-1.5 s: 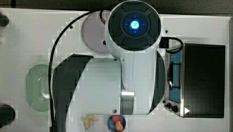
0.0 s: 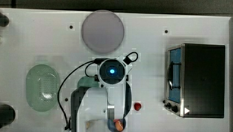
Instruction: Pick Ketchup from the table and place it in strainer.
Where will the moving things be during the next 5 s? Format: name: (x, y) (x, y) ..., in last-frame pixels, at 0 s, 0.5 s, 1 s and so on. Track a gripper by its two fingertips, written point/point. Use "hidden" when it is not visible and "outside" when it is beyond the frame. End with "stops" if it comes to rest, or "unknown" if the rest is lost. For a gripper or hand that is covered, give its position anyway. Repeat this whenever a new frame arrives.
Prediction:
red ketchup bottle: hidden hidden (111, 78) (112, 76) (114, 74) (103, 74) (81, 74) (54, 81) (45, 84) (44, 86) (45, 88)
gripper: (121, 79)/(103, 79) (120, 81)/(104, 82) (121, 83)/(106, 84) (118, 82)/(107, 83) (120, 82)/(108, 84) (119, 81)/(105, 83) (86, 81)/(71, 83) (53, 91)/(39, 93) (45, 93)/(32, 92) (50, 97)/(33, 95) (46, 81)/(26, 78)

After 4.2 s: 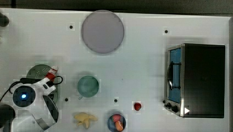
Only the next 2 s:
gripper: (48, 96)/(33, 95) (49, 92)/(30, 90) (56, 70)/(34, 64) (124, 62)/(107, 45) (171, 72)/(157, 50)

